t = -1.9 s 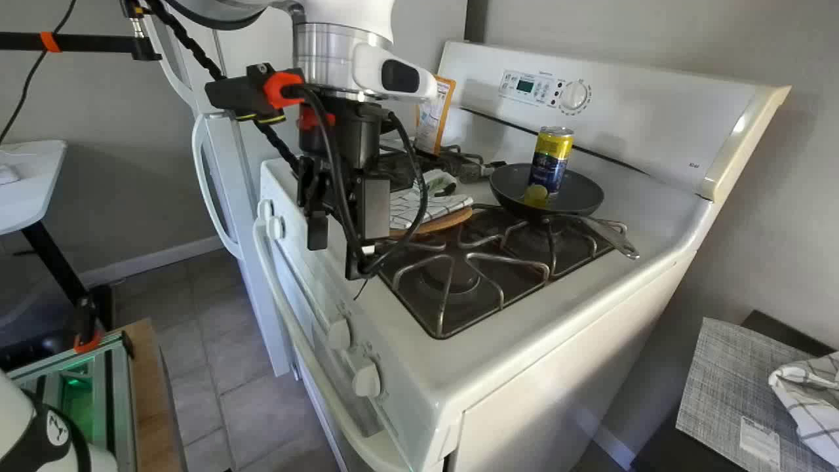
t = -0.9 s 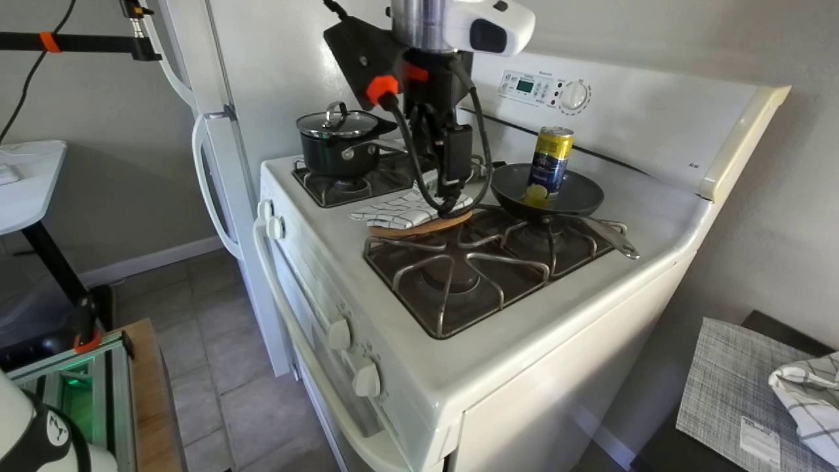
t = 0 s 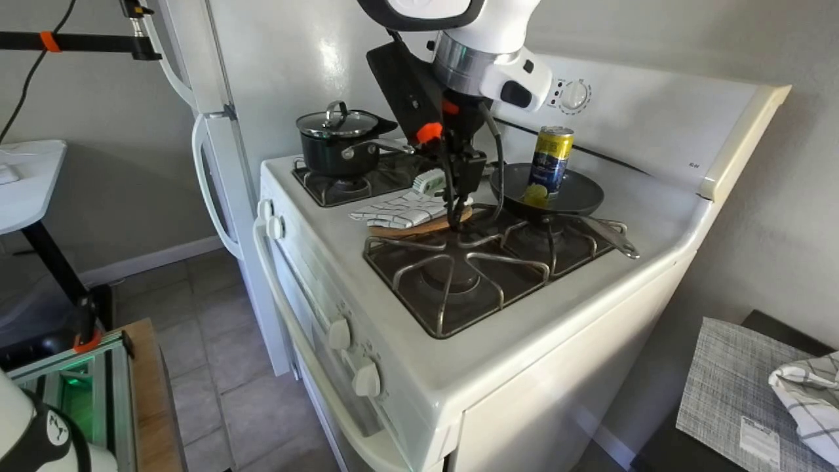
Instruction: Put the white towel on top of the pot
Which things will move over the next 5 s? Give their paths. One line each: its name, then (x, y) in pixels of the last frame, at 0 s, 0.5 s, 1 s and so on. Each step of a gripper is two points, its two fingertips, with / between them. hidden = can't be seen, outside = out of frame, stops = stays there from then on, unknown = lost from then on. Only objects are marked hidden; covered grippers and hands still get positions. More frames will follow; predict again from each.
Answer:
gripper: (449, 200)/(427, 159) (460, 208)/(430, 170) (454, 211)/(423, 176) (448, 220)/(418, 185) (434, 207)/(422, 191) (428, 200)/(427, 200) (432, 202)/(430, 201) (439, 202)/(420, 184) (450, 212)/(417, 181) (445, 210)/(412, 179) (431, 212)/(404, 189)

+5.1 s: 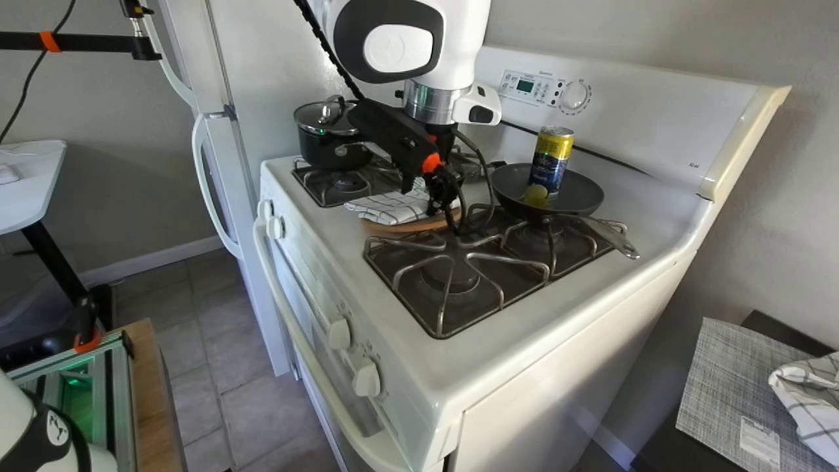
white checkered towel: (402, 205) (401, 203) (407, 200) (450, 179) (452, 96) (407, 21) (356, 10) (344, 22) (315, 40) (298, 67) (310, 87)
gripper: (431, 213)/(406, 193) (433, 217)/(424, 212) (433, 210)/(431, 209) (471, 165)/(469, 163) (488, 72)/(485, 71) outside outside outside outside (303, 35)/(301, 33) (329, 62)/(327, 60)

